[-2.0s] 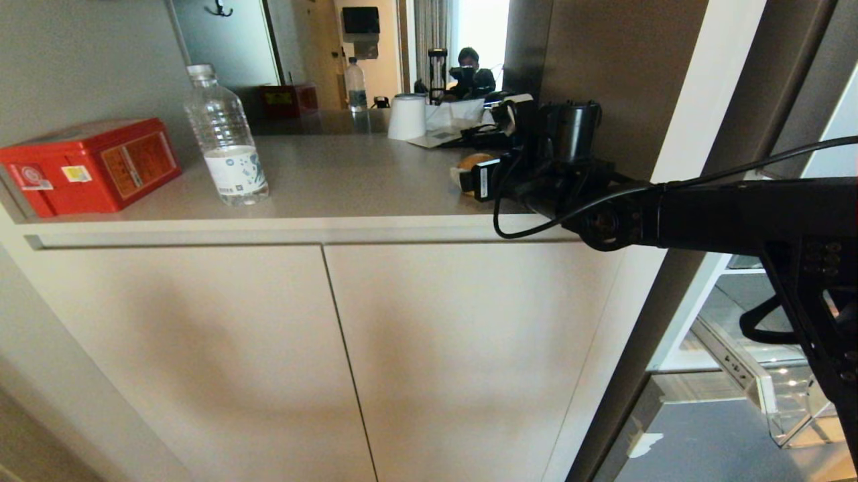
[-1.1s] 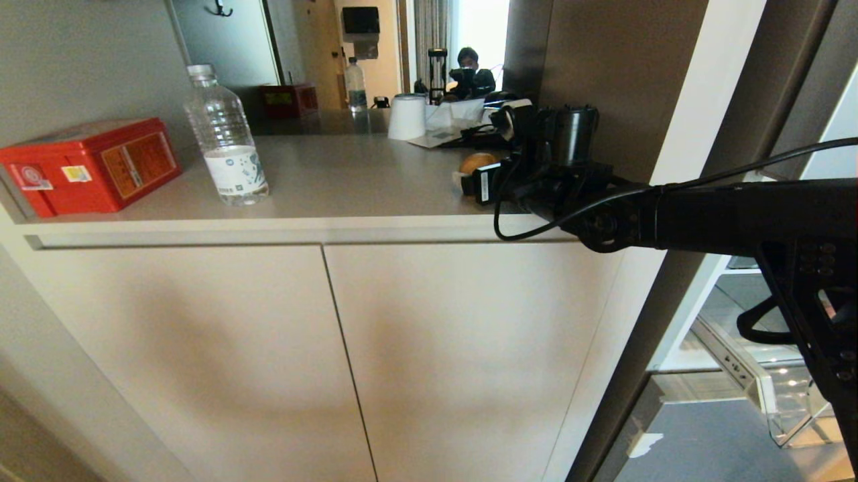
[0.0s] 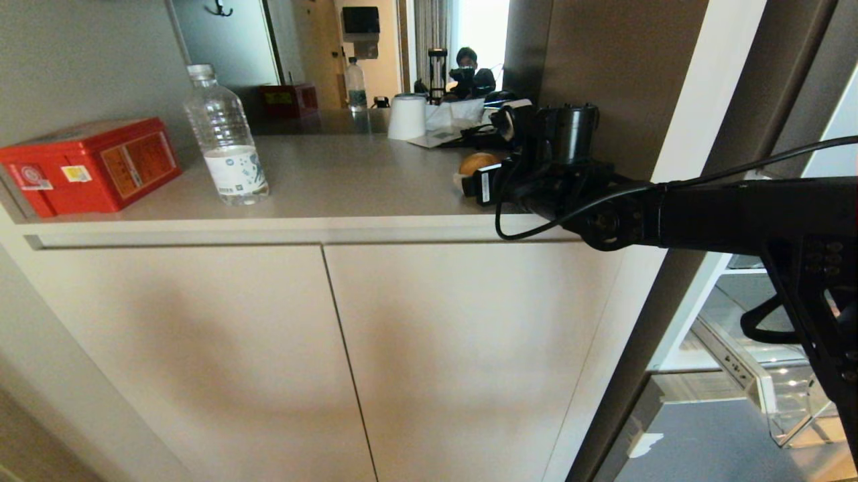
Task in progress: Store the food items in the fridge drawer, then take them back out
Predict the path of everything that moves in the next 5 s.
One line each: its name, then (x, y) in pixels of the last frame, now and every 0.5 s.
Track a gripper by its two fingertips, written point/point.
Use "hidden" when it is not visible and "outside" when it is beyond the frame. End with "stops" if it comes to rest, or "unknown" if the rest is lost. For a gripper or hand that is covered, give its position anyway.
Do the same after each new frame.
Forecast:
yellow-brown potato: (479, 173) (481, 172) (484, 171) (483, 168) (485, 162) (500, 169) (564, 194) (680, 239) (778, 279) (824, 300) (838, 303)
robot's right gripper: (457, 170)/(511, 158) (459, 173)/(512, 161) (461, 174)/(512, 163) (476, 170)/(504, 164) (480, 159)/(508, 153) (489, 173)/(519, 167) (542, 189)/(576, 182) (671, 251)/(713, 245) (760, 284)/(809, 285) (812, 302)/outside (836, 301)/outside

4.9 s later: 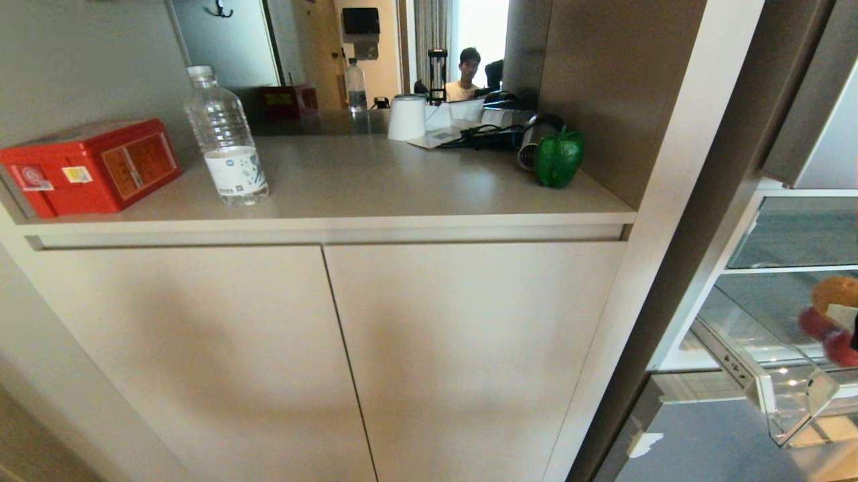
yellow-brown potato: (839, 301) (836, 306) (831, 320) (821, 342) (809, 358) (800, 359) (786, 359) (768, 363) (749, 368) (739, 372) (729, 375)
green bell pepper: (558, 158) (555, 177) (551, 196) (548, 211) (547, 218) stops
robot's right gripper: (835, 301)/outside (835, 305)/outside (823, 321)/outside (813, 338)/(857, 348) (798, 351)/(839, 362) (790, 355)/(829, 365) (777, 347)/(813, 356) (760, 354)/(794, 362) (739, 361)/(771, 367) (726, 365)/(756, 369) (715, 367)/(744, 369)

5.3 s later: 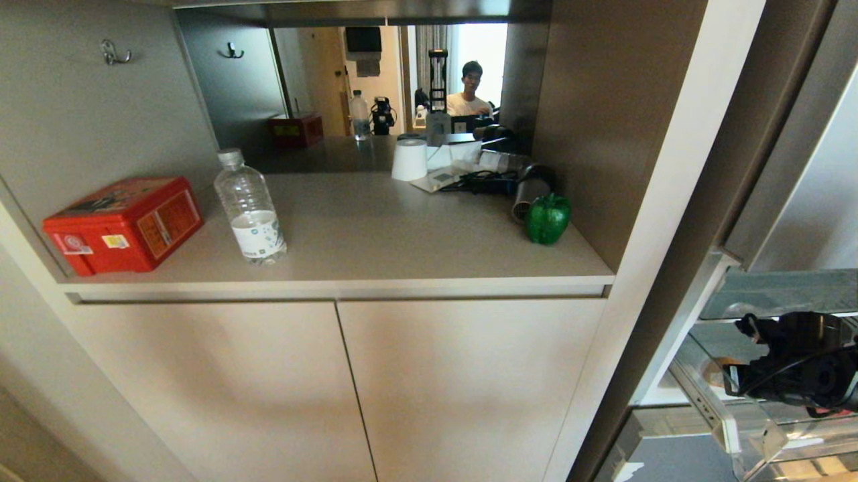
robot's right gripper: (714, 370)/(743, 372) (705, 372)/(751, 375) (708, 373)/(763, 377) (706, 373)/(765, 377) (702, 364)/(760, 369) (717, 370)/(780, 376) (729, 368)/(796, 377) (742, 370)/(795, 377) (791, 384)/(793, 384) (794, 379)/(796, 379) (674, 327)/(675, 326)

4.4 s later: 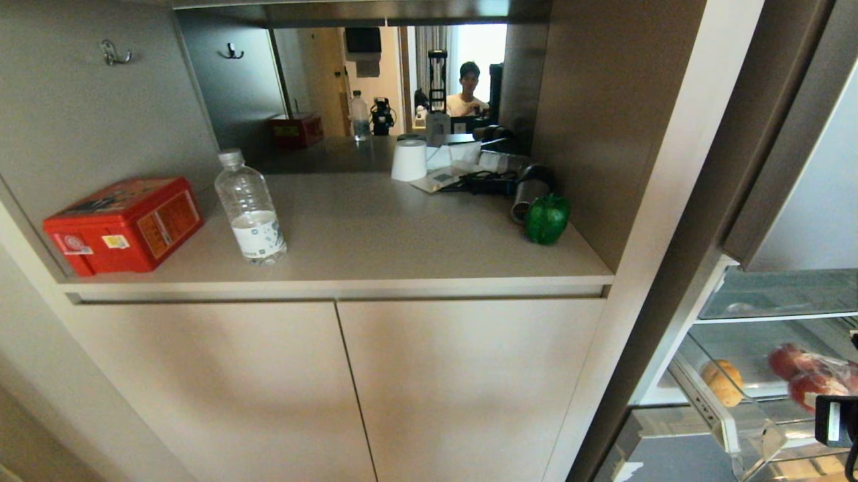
robot's right gripper: (808, 388)/(810, 388) (699, 336)/(701, 336) (593, 307)/(594, 306) (571, 263)/(579, 262) (549, 255)/(593, 251) (544, 234)/(603, 228) (531, 208)/(592, 206) (525, 198)/(585, 199) (529, 207)/(587, 208) (527, 218)/(583, 220) (535, 220)/(571, 222)

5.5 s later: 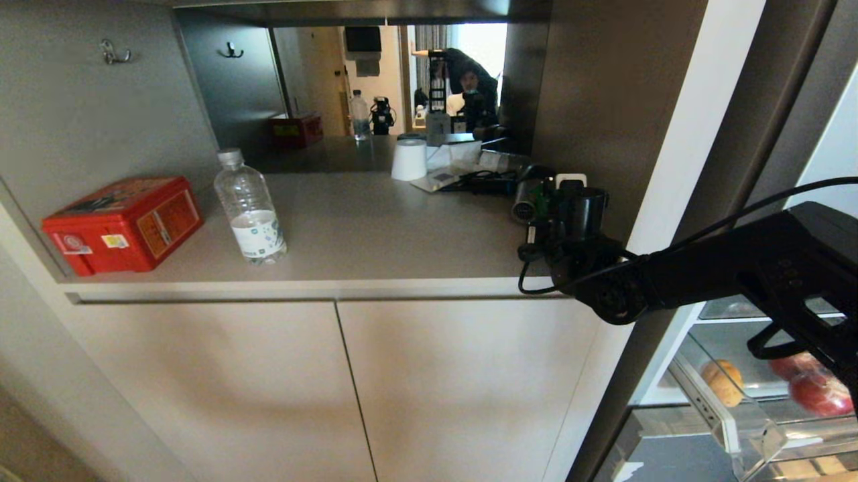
green bell pepper: (554, 218) (554, 218) (554, 218) hidden hidden hidden hidden hidden hidden hidden (577, 247)
robot's right gripper: (556, 217)/(557, 217) (560, 204)/(562, 204) (560, 189)/(571, 190) (543, 196)/(585, 197) (536, 204)/(589, 205) (535, 211)/(592, 214) (538, 217)/(595, 221) (541, 219)/(597, 224) (550, 220)/(585, 223) (544, 223)/(581, 225) (553, 240)/(598, 239)

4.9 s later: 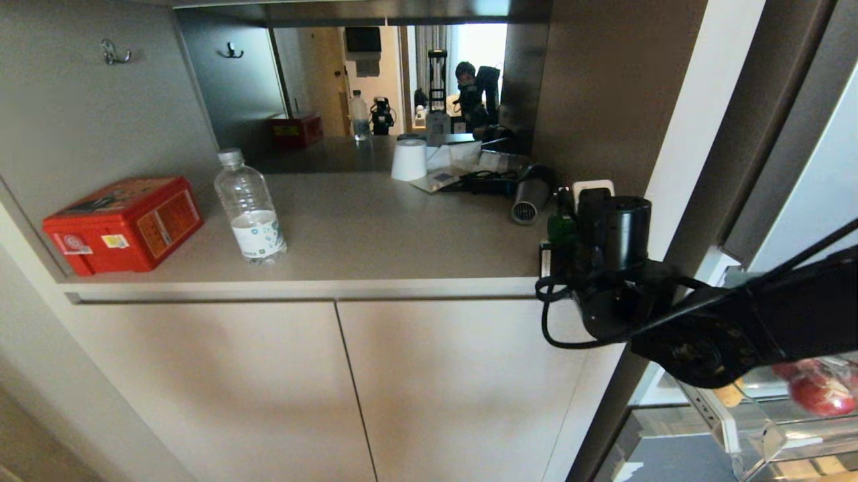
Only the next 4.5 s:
green bell pepper: (570, 238) (622, 300) (722, 346) (791, 357) (828, 370) (826, 375) (808, 371) (790, 380) (787, 388) (785, 394)
robot's right gripper: (550, 235)/(594, 235) (590, 298)/(642, 295) (686, 343)/(744, 349) (755, 351)/(811, 369) (800, 358)/(851, 382) (805, 361)/(852, 387) (782, 355)/(824, 378) (764, 359)/(803, 381) (758, 371)/(797, 393) (758, 373)/(798, 394)

